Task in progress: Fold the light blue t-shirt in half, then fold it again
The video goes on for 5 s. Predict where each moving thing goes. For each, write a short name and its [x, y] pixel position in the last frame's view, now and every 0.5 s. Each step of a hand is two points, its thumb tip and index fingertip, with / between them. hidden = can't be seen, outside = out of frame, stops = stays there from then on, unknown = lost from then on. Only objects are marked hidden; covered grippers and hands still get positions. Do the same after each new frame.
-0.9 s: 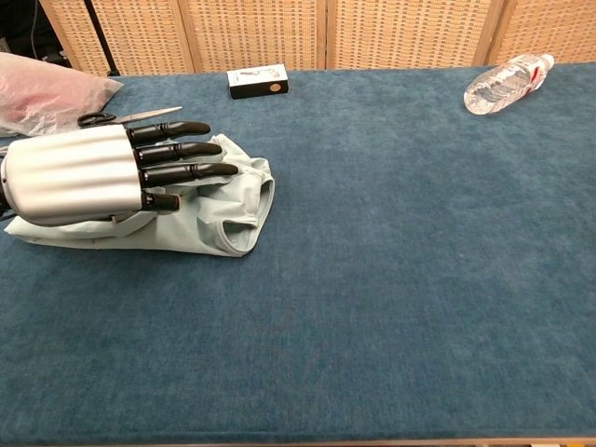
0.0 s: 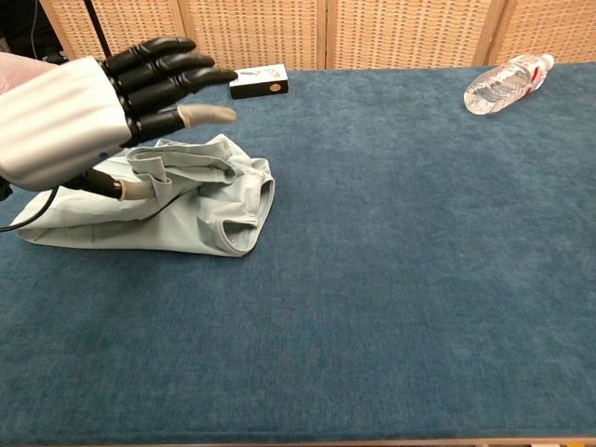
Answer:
five-fingered robot hand: [165, 189]/[236, 116] [152, 173]/[206, 57] [145, 178]/[205, 77] [126, 179]/[194, 96] [91, 172]/[158, 88] [96, 160]/[145, 64] [163, 157]/[204, 63] [217, 159]/[260, 72] [245, 162]/[292, 80] [255, 164]/[303, 85] [242, 157]/[287, 76]

